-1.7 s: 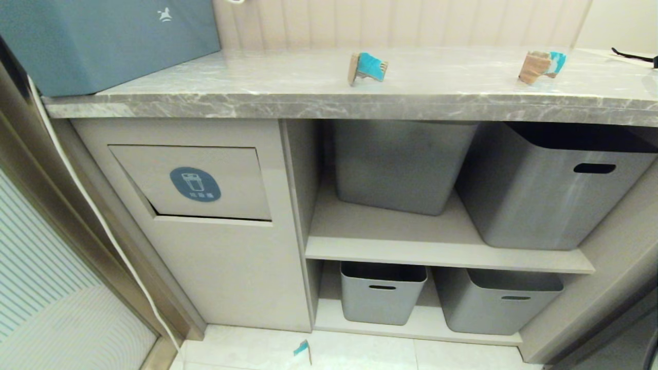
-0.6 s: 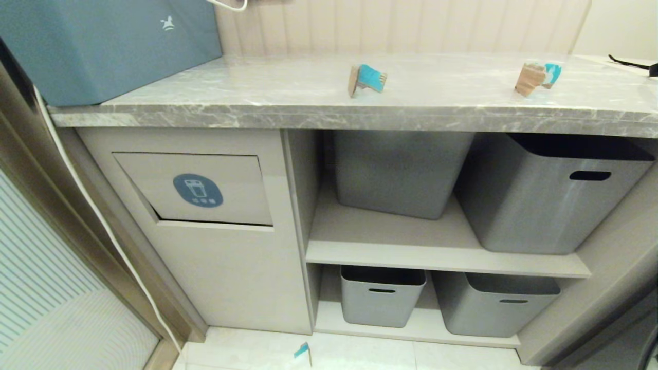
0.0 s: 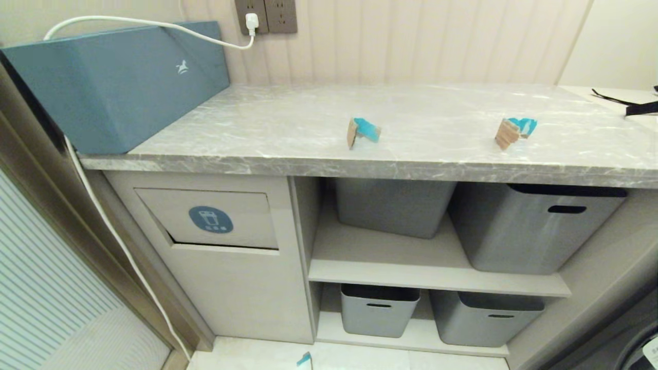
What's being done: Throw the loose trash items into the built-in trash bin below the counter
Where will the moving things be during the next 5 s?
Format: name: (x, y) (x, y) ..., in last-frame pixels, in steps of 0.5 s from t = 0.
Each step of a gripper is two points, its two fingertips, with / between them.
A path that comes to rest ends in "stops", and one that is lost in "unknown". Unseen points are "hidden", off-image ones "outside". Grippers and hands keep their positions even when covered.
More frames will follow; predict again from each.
teal and brown cardboard scrap: (362, 132) (360, 165) (359, 198) stops
teal and brown cardboard scrap: (514, 132) (499, 166) (484, 200) stops
trash bin flap with blue label: (210, 218) (218, 237) (227, 257) stops
robot's left gripper: outside outside outside outside (11, 359)/(12, 359) (192, 234)/(193, 235) (305, 216)/(307, 216) (330, 204)/(349, 208) (340, 189)/(376, 197) (339, 198)/(380, 207) (333, 197)/(375, 206)

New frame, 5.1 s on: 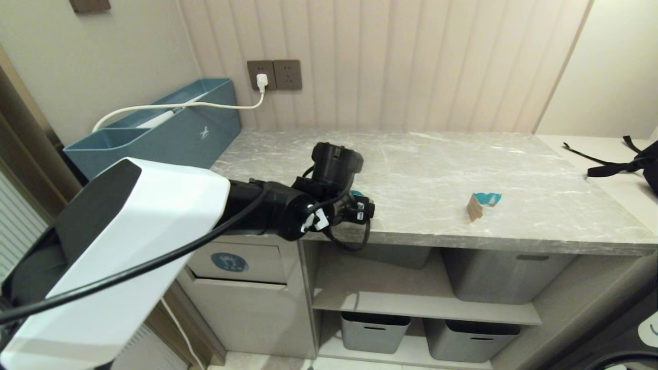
teal and brown cardboard scrap: (359, 203) (362, 202) (365, 200) (327, 211) (261, 231) (196, 250) (191, 257) (191, 262) (189, 281) (199, 265) (201, 234)
teal and brown cardboard scrap: (482, 205) (482, 205) (482, 205) (482, 205) (482, 205) (482, 205) (487, 194) (491, 183) (506, 150) (524, 107) (532, 89)
trash bin flap with blue label: (229, 261) (229, 261) (229, 261) (229, 261) (229, 261) (229, 261) (226, 254) (222, 247) (214, 228) (203, 205) (201, 192)
robot's left gripper: (333, 197)/(375, 206) (338, 195)/(378, 204) (359, 202)/(365, 203) (362, 196)/(363, 196) (306, 167)/(307, 167) (194, 261)/(195, 261) (178, 256)/(179, 256) (194, 269)/(195, 269) (188, 292)/(189, 292) (198, 278)/(199, 277) (209, 234)/(210, 234)

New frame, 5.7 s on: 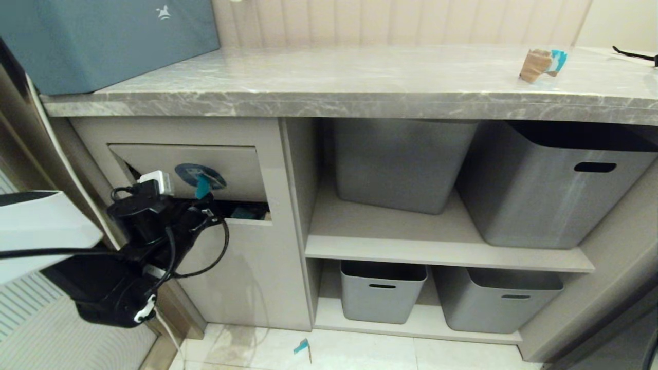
teal and brown cardboard scrap: (205, 187) (214, 190) (234, 206) hidden hidden hidden hidden hidden hidden hidden hidden
teal and brown cardboard scrap: (542, 65) (542, 65) (542, 65) (542, 65) (539, 71) (530, 93) (520, 115) (506, 148) (490, 183) (482, 205) (482, 205)
trash bin flap with blue label: (197, 175) (200, 171) (197, 176) (197, 175) (197, 182) (202, 195) (207, 209) (214, 227) (223, 247) (229, 261) (229, 261)
robot's left gripper: (209, 195)/(210, 195) (220, 195)/(221, 195) (216, 198)/(232, 194) (208, 197)/(238, 188) (198, 190)/(219, 181) (163, 214)/(164, 213) (69, 239)/(71, 239) (7, 309)/(9, 309) outside outside outside

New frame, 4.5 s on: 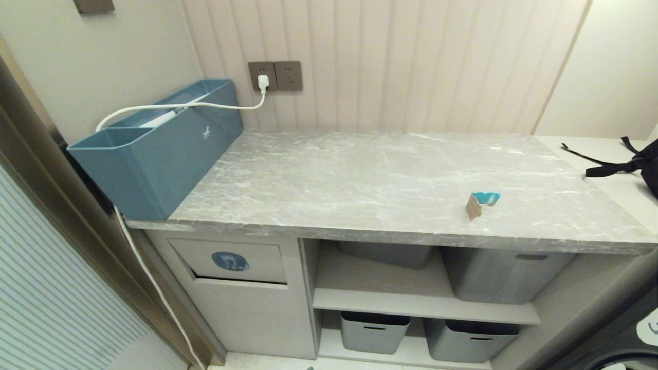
teal and brown cardboard scrap: (482, 205) (482, 205) (482, 205) (482, 205) (482, 205) (480, 204) (476, 203) (472, 203) (449, 182) (395, 108) (339, 45)
robot's left gripper: outside outside outside outside outside outside outside outside outside outside (49, 71)/(47, 68)
robot's right gripper: outside outside outside (581, 246)/(583, 246) (506, 214)/(512, 213) (469, 208)/(496, 202) (460, 202)/(494, 195) (475, 200)/(477, 200) (462, 183)/(463, 183) (408, 103)/(409, 104) (366, 18)/(366, 23)

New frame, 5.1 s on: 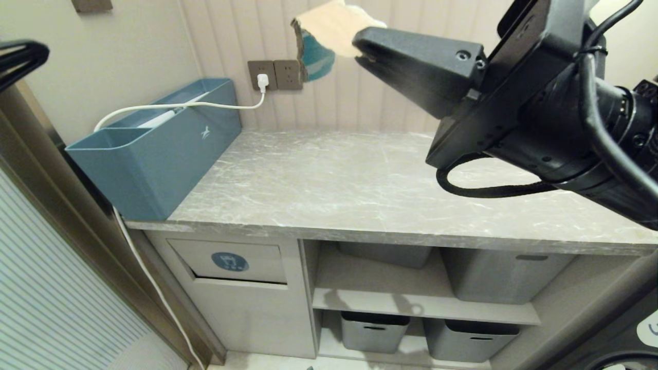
teal and brown cardboard scrap: (331, 37) (291, 36) (273, 61) (273, 87) (277, 97) (282, 111) (284, 114) (285, 115) (285, 114) (286, 116) (278, 128)
robot's left gripper: (62, 54)/(59, 50) (144, 39)/outside (224, 96)/(166, 8) (287, 118)/(233, 15) (322, 143)/(277, 33) (329, 139)/(282, 27) (328, 137)/(279, 24) (323, 114)/outside (313, 99)/(281, 37) (305, 92)/(304, 88) (296, 102)/(295, 99)
robot's right gripper: (365, 0)/(364, 6) outside (294, 32)/(295, 37) (292, 70)/(292, 74) (293, 81)/(294, 84) (297, 100)/(297, 103) (300, 101)/(301, 104) (301, 101)/(301, 104) (301, 101)/(301, 104) (302, 103)/(302, 106) (335, 84)/(334, 131)

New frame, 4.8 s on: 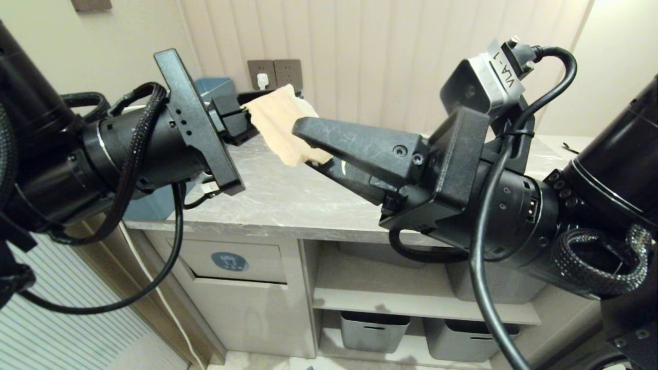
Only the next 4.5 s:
teal and brown cardboard scrap: (285, 125) (266, 134) (226, 162) (191, 213) (166, 282) (162, 314) (161, 305) (155, 306) (150, 317) (152, 307)
trash bin flap with blue label: (229, 261) (229, 261) (229, 261) (229, 261) (229, 261) (229, 261) (227, 257) (222, 244) (212, 224) (201, 201)
robot's left gripper: (307, 99)/(305, 96) (265, 111)/(264, 109) (226, 133)/(225, 131) (191, 162)/(190, 160) (181, 263)/(182, 262) (181, 305)/(183, 304) (173, 280)/(175, 279) (169, 289)/(171, 288) (165, 300)/(166, 299) (167, 290)/(169, 289)
robot's right gripper: (301, 89)/(305, 123) (460, 62)/(441, 116) (577, 246)/(578, 247) outside outside outside stops

